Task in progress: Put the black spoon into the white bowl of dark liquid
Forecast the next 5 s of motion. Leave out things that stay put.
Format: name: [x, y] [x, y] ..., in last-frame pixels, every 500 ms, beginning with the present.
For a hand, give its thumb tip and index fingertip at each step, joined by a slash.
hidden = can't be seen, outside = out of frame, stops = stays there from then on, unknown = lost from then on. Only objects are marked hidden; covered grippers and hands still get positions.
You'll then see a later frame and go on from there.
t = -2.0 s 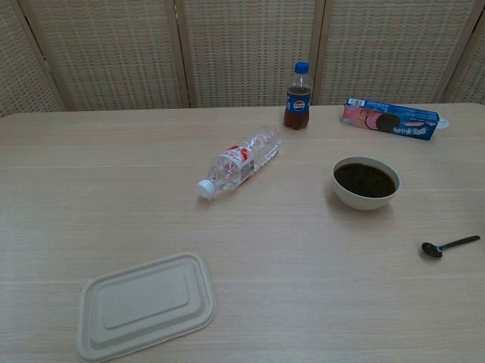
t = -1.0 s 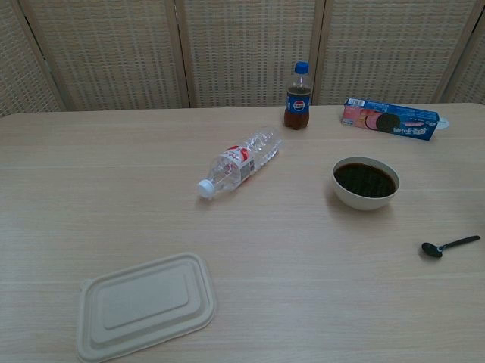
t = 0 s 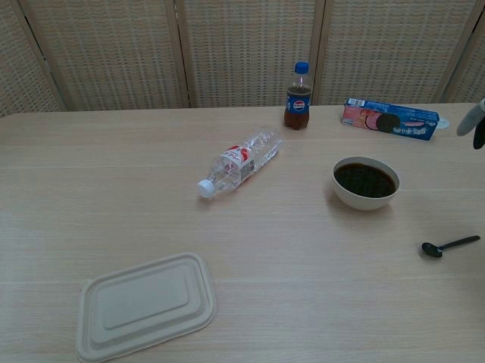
black plastic spoon: [448, 246] [448, 246] [448, 246] [448, 246] [448, 246] [448, 246] [450, 246] [456, 244] [459, 241] [460, 233] [458, 229]
right robot hand: [483, 168]/[459, 134] [483, 179]/[458, 164] [479, 197]/[450, 194] [449, 213]/[421, 228] [449, 234]/[423, 248] [445, 239]/[422, 252] [443, 239]/[421, 252] [448, 233]/[426, 247] [454, 230]/[431, 244] [460, 237]/[437, 250] [473, 240]/[450, 254]

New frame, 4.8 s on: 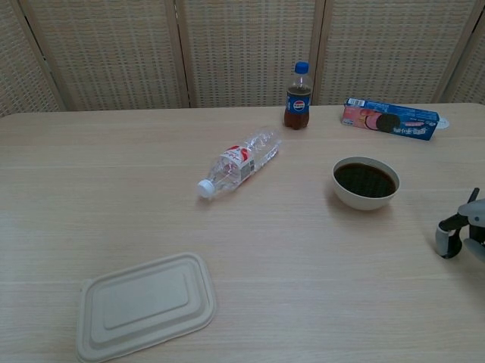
black plastic spoon: [460, 227] [456, 232] [455, 234] [455, 234] [455, 234] [455, 234] [462, 231] [469, 226] [473, 222] stops
right robot hand: [465, 240]/[442, 254] [483, 240]/[462, 253] [483, 218]/[470, 229] [483, 230]/[461, 243] [477, 237]/[453, 250] [466, 240]/[443, 252] [476, 241]/[461, 253] [483, 227]/[480, 239] [483, 204]/[479, 216] [481, 191]/[461, 203] [483, 197]/[470, 210]

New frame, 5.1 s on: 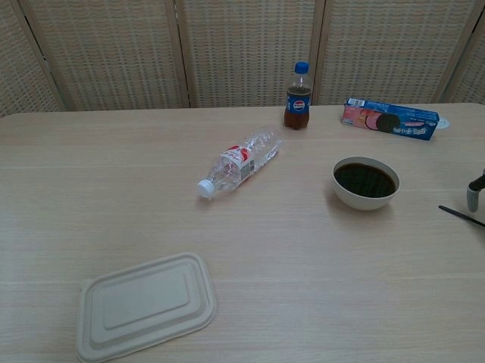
black plastic spoon: [473, 222] [471, 224] [477, 238] [480, 241] stops
right robot hand: [483, 199]/[473, 211] [483, 208]/[468, 221] [476, 225]/[458, 237] [474, 218]/[449, 222] [481, 216]/[459, 209] [478, 224]/[461, 208] [464, 236]/[455, 222] [459, 241]/[455, 234] [460, 244]/[457, 239] [463, 245]/[461, 242] [466, 247]/[463, 244]

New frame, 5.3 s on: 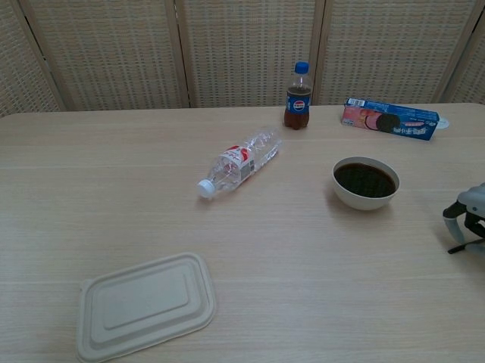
black plastic spoon: [480, 241] [480, 242] [480, 243] [479, 242] [477, 240] [473, 237] [472, 231] [462, 204] [420, 166] [364, 160] [344, 174]
right robot hand: [465, 247]/[463, 244] [470, 249]/[465, 245] [468, 251]/[465, 246] [465, 251]/[463, 246] [464, 249]/[462, 245] [462, 246]/[460, 244] [461, 240]/[458, 239] [449, 210]/[445, 210] [407, 164]/[402, 165] [356, 150]/[351, 152] [334, 163]/[329, 165]

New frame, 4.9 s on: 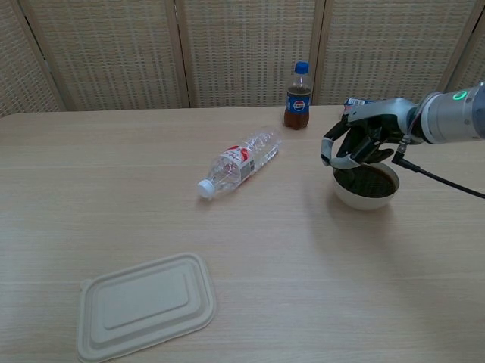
black plastic spoon: [341, 172] [356, 179] [352, 180] [352, 181] [354, 182] [350, 179] [363, 179] [354, 183] [361, 177] [361, 185] [361, 185]
right robot hand: [330, 162]/[326, 163] [346, 169]/[343, 169] [342, 172]/[339, 172] [342, 175]/[339, 175] [344, 176]/[340, 177] [339, 170]/[336, 171] [352, 169]/[349, 169] [343, 177]/[339, 177] [351, 166]/[347, 166] [355, 170]/[338, 148] [376, 119]/[360, 87]

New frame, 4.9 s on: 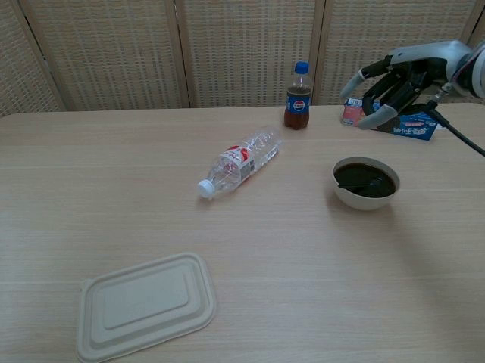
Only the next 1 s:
right robot hand: [358, 126]/[342, 97] [445, 94]/[434, 48] outside

